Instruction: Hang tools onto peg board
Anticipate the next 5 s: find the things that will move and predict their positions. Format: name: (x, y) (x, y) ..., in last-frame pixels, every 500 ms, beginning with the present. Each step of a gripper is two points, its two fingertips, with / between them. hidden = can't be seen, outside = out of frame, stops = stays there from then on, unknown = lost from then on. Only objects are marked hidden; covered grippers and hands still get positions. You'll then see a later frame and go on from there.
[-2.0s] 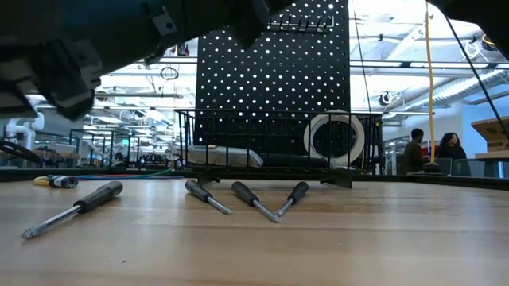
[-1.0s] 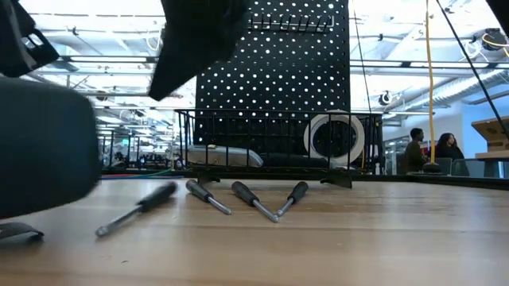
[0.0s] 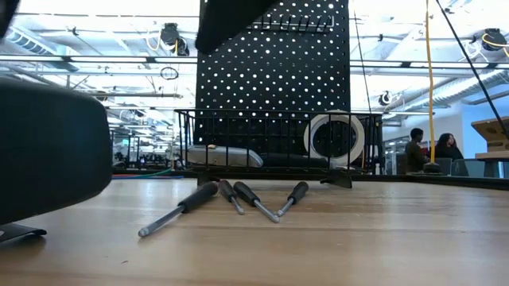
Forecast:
black and yellow tape measure: (10, 151) (10, 151) (10, 151) (12, 149) (20, 145) (31, 144) (42, 137) (39, 132) (40, 134) (44, 134) (64, 136)
robot's left gripper: outside outside outside outside outside outside outside (34, 71)/outside (47, 84)/outside (72, 99)/outside (111, 77)/(10, 120)
robot's right gripper: (199, 48)/(199, 48) (155, 12)/(155, 12) (39, 43)/(39, 43) (19, 98)/(19, 98) (82, 163)/(82, 163) (97, 177)/(97, 177) (127, 209)/(127, 209) (122, 216)/(122, 216) (115, 213)/(115, 213) (105, 209)/(105, 209) (129, 211)/(129, 211)

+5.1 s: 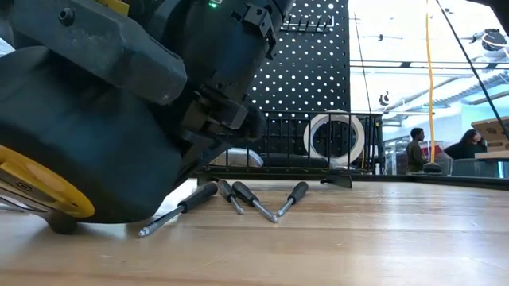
black and yellow tape measure: (70, 138) (68, 145) (60, 163) (50, 159) (46, 157) (47, 157) (49, 156) (52, 153) (54, 150) (59, 149) (69, 134)
robot's left gripper: (113, 75)/(16, 118) (86, 112)/outside (45, 90)/outside (47, 103)/outside (46, 104)/outside (37, 105)/outside (33, 101)/outside (32, 96)/outside (47, 92)/outside (61, 103)/outside (59, 91)/outside
robot's right gripper: (132, 212)/(132, 212) (133, 211)/(133, 211) (133, 211)/(133, 211) (132, 210)/(132, 210) (165, 123)/(165, 123) (108, 68)/(108, 68) (93, 122)/(93, 122) (130, 165)/(130, 165) (132, 169)/(132, 169) (126, 171)/(126, 171) (136, 155)/(136, 155)

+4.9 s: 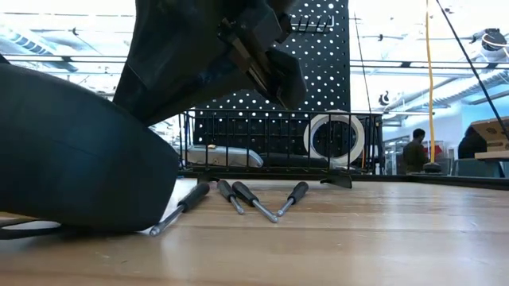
black and yellow tape measure: (64, 149) (91, 71) (115, 127) (135, 155) (131, 159) (136, 159) (104, 163) (84, 161) (91, 155) stops
long black-handled screwdriver: (181, 207) (182, 207) (193, 211) hidden hidden hidden hidden (99, 204) (53, 205) (38, 204) (38, 204)
robot's left gripper: (54, 98)/outside (87, 12)/(22, 49) (140, 37)/(90, 26) (131, 50)/(98, 45) outside outside (24, 50)/(23, 50) (104, 29)/(104, 29) (87, 62)/(87, 62) (107, 53)/(106, 50) (47, 48)/(22, 14)
robot's right gripper: (131, 171)/(131, 171) (157, 78)/(157, 78) (160, 117)/(160, 117) (206, 127)/(206, 127) (306, 24)/(306, 24) (438, 63)/(438, 63) (231, 165)/(231, 165) (291, 110)/(291, 110) (273, 45)/(273, 45) (274, 33)/(274, 33) (267, 19)/(273, 61)

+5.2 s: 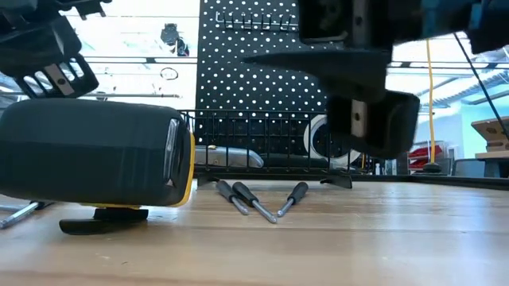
black and yellow tape measure: (91, 155) (91, 155) (91, 155) (91, 155) (91, 156) (84, 156) (82, 155) (80, 153) stops
robot's left gripper: (49, 48)/(13, 3) (37, 26)/outside (64, 5)/outside (81, 44)/(39, 18) (107, 108)/(74, 98) (102, 123)/(70, 115) (73, 139)/(34, 132) (58, 146)/(14, 140) (61, 145)/(18, 139) (65, 145)/(24, 139) (67, 145)/(28, 141)
robot's right gripper: outside/(229, 50) outside outside/(75, 14) (108, 79)/(161, 162) (144, 132)/(190, 193) (138, 119)/(176, 173) (140, 103)/(172, 154) (145, 103)/(176, 157) (147, 103)/(176, 154) (136, 102)/(180, 173) (110, 113)/(145, 183)

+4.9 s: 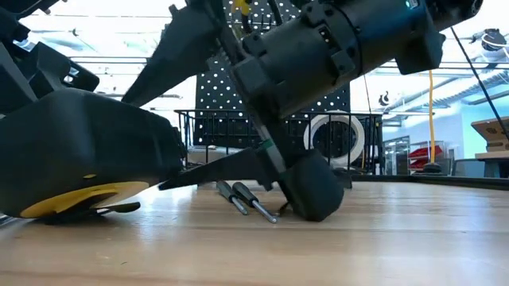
black and yellow tape measure: (81, 153) (76, 146) (72, 139) (162, 28) (278, 14) hidden hidden hidden hidden hidden hidden
robot's left gripper: (68, 144)/(28, 139) (66, 146)/(27, 142) (71, 96)/(33, 82) outside outside (217, 19)/outside outside outside outside outside outside
robot's right gripper: (121, 111)/(156, 180) (107, 118)/(137, 173) (100, 81)/(136, 139) outside/(191, 41) outside outside outside outside outside outside outside

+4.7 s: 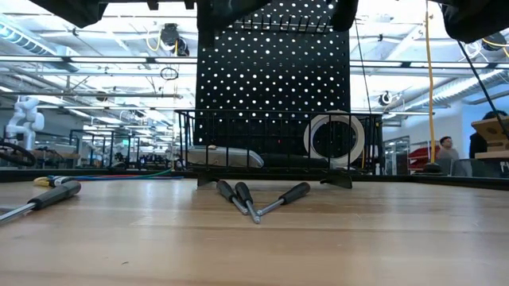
black and yellow tape measure: hidden hidden hidden hidden (181, 20) (185, 23) (191, 33) hidden hidden hidden hidden
robot's left gripper: outside outside (253, 1)/outside (202, 20)/(177, 3) (202, 25)/(184, 19) (202, 27)/(186, 19) (197, 44)/(178, 23) (162, 49)/(145, 28) outside outside outside
robot's right gripper: outside outside outside outside/(236, 22) outside/(203, 11) (192, 7)/(209, 27) (197, 19)/(212, 35) (236, 6)/(249, 24) outside outside outside

